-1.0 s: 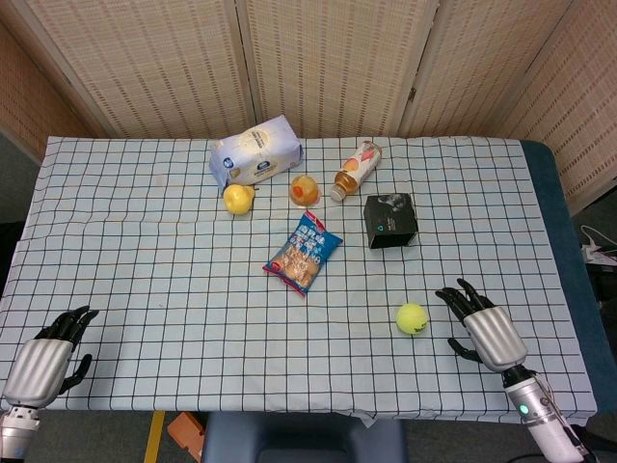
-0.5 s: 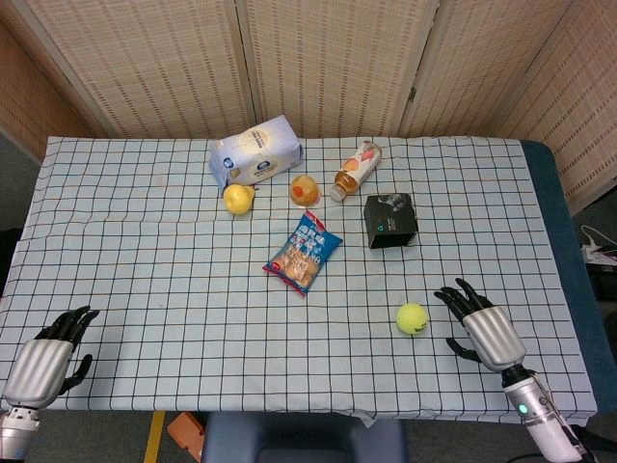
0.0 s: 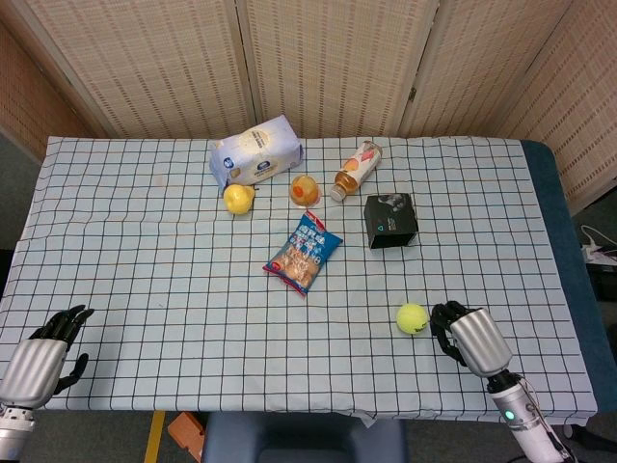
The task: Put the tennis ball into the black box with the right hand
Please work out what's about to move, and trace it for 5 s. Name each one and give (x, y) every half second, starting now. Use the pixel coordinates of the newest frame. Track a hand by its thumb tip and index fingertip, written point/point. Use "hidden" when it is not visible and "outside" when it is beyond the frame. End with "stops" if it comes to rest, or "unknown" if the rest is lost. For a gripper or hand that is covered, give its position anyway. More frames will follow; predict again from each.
yellow tennis ball: (412, 318) (412, 318) (411, 317) (409, 307) (401, 291) (392, 278) (391, 269) (389, 258) (383, 252) hidden (384, 225)
left robot hand: (86, 354)/(94, 310) (87, 355)/(95, 311) (89, 357)/(98, 312) (91, 357)/(99, 313) (92, 358)/(101, 313) (94, 358)/(103, 313) stops
right robot hand: (439, 334)/(433, 328) (417, 334)/(425, 337) (399, 341)/(409, 346) (395, 326)/(404, 331) (390, 309)/(399, 314) (383, 293)/(391, 300) (384, 284)/(392, 289) (386, 274)/(392, 279) (380, 267)/(388, 271) (378, 284)/(371, 252) (379, 287)/(371, 245)

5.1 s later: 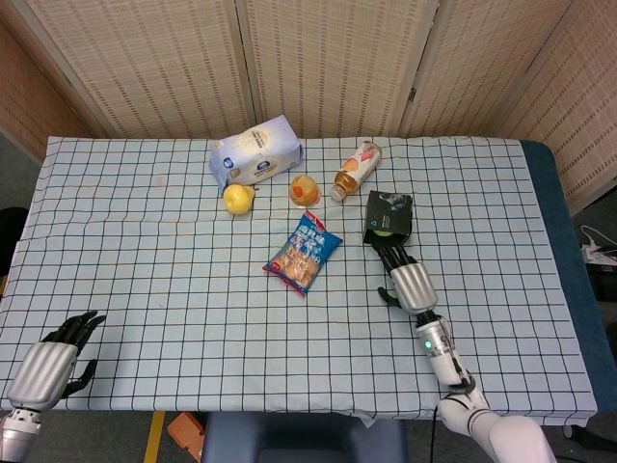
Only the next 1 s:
right robot hand: (380, 287)/(372, 244) (400, 291)/(391, 260) (453, 315)/(446, 264)

